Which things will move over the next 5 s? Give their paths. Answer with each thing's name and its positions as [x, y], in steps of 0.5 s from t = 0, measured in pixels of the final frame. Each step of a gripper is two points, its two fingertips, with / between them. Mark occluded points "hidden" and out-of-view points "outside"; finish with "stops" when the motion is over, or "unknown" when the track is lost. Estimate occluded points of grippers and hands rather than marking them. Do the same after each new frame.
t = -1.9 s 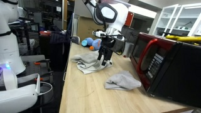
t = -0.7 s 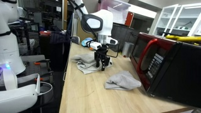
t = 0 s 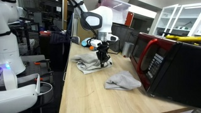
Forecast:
patterned white towel: [91, 62] [92, 61] [89, 58] [87, 55] [83, 52] [78, 52] [82, 61] stops
gripper: [102, 67]/[102, 67] [99, 56]/[99, 56] [87, 44]/[87, 44] [80, 36]/[80, 36] [73, 30]/[73, 30] [66, 20]/[65, 20] [69, 17]/[68, 15] [88, 35]/[87, 32] [96, 51]/[95, 48] [100, 59]/[97, 55] [94, 60]/[92, 56]

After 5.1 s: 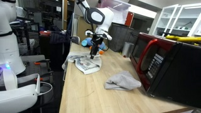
patterned white towel: [83, 63] [83, 63] [83, 63] [83, 63] [88, 63] [94, 63] [98, 63] [99, 63] stops
gripper: [92, 59]/[91, 55] [93, 56]/[93, 52] [93, 59]/[93, 56] [93, 60]/[93, 60] [103, 53]/[103, 53] [116, 53]/[116, 53] [126, 57]/[126, 57] [125, 55]/[124, 53] [115, 49]/[113, 47] [102, 53]/[100, 50] [98, 52]/[95, 49]

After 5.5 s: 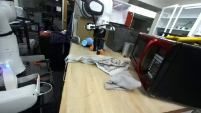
gripper: [98, 54]/[95, 51] [89, 54]/[85, 50] [82, 54]/[77, 50] [83, 54]/[77, 51] [83, 57]/[78, 53] [83, 59]/[79, 56] [82, 59]/[81, 58] [82, 58]/[81, 58] [82, 57]/[79, 55] [82, 58]/[76, 55] [80, 60]/[77, 59]

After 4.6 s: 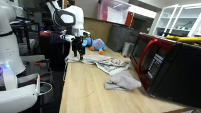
patterned white towel: [101, 64] [101, 64] [100, 63] [100, 63] [99, 62] [96, 60] [94, 58] [92, 57] [98, 61] stops
gripper: [82, 59]/[76, 56] [80, 60]/[78, 59] [82, 57]/[80, 56] [82, 55]/[82, 55] [81, 52]/[81, 51] [79, 43]/[79, 43] [79, 38]/[79, 38] [79, 35]/[79, 35] [80, 33]/[81, 32] [87, 37]/[88, 34] [91, 49]/[91, 45]

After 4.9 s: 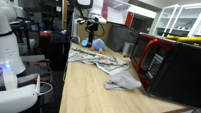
gray cloth: [122, 81] [122, 81] [122, 81] [122, 81] [123, 82] [124, 83] stops
gripper: [90, 47]/[91, 43] [95, 56]/[94, 52] [102, 64]/[100, 61] [106, 71]/[104, 67] [107, 73]/[105, 71] [111, 76]/[111, 76] [119, 73]/[117, 73] [121, 58]/[116, 57] [116, 52]/[110, 50] [111, 57]/[108, 54] [110, 60]/[108, 56]

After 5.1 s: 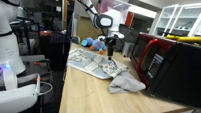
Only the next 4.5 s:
gripper: [110, 60]/[109, 56] [110, 60]/[110, 56] [113, 61]/[115, 57] [121, 64]/[122, 60] [124, 65]/[124, 64] [127, 66]/[128, 63] [125, 62]/[126, 59] [120, 67]/[122, 64] [122, 67]/[124, 66] [123, 65]/[123, 64]

